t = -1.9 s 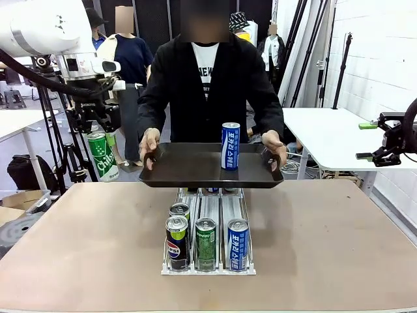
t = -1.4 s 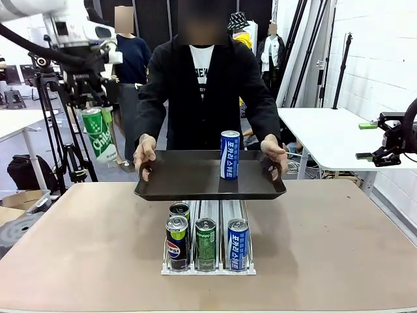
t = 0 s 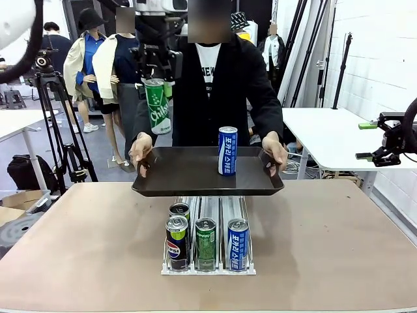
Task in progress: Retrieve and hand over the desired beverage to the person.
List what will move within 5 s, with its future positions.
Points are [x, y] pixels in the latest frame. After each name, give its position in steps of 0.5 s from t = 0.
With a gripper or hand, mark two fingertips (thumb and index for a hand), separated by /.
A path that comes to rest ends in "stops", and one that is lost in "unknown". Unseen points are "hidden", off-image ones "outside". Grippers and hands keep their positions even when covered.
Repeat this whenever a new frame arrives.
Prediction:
green Chilsung Cider can: [158, 106] [171, 119] [179, 129] [184, 139] [184, 143] [185, 146] [185, 150] stops
robot's left gripper: [167, 97]/[151, 93] [181, 110]/[166, 107] [190, 122]/[175, 119] [192, 130]/[178, 127] [193, 134]/[178, 131] [193, 138]/[179, 135] [194, 137]/[178, 134] [194, 123]/[171, 119] [190, 118]/[166, 114] stops

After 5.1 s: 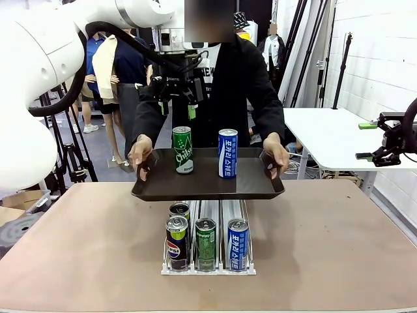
green Chilsung Cider can: [183, 150] [183, 150] [185, 137] [210, 102] [251, 93] [291, 100] [311, 110] [329, 119] [334, 121] stops
blue Pocari Sweat can: [227, 153] [227, 154] [228, 140] [246, 104] [276, 93] [299, 98] [313, 108] [326, 116] [330, 117] stops
dark serving tray: [208, 173] [208, 174] [209, 160] [230, 120] [266, 106] [293, 110] [313, 118] [330, 125] [334, 128] stops
hand on the left: [137, 162]/[144, 179] [137, 163]/[144, 180] [141, 148]/[148, 164] [171, 113]/[179, 123] [226, 106]/[234, 112] [287, 111]/[291, 117] [315, 122]/[317, 129] [338, 131]/[339, 138] [336, 131]/[336, 138] [288, 141]/[287, 148] [253, 163]/[251, 169]
hand on the right: [281, 164]/[273, 177] [281, 164]/[272, 178] [278, 150]/[272, 164] [284, 111]/[280, 122] [300, 97]/[297, 106] [305, 102]/[304, 107] [314, 109]/[314, 113] [321, 114]/[323, 118] [317, 114]/[317, 118] [299, 110]/[297, 113] outside
robot's left gripper: [191, 118]/[166, 114] [189, 116]/[165, 114] [157, 91]/[133, 99] [118, 68]/[103, 89] [85, 113]/[79, 140] [89, 142]/[89, 169] [76, 131]/[80, 158] [73, 130]/[76, 157] stops

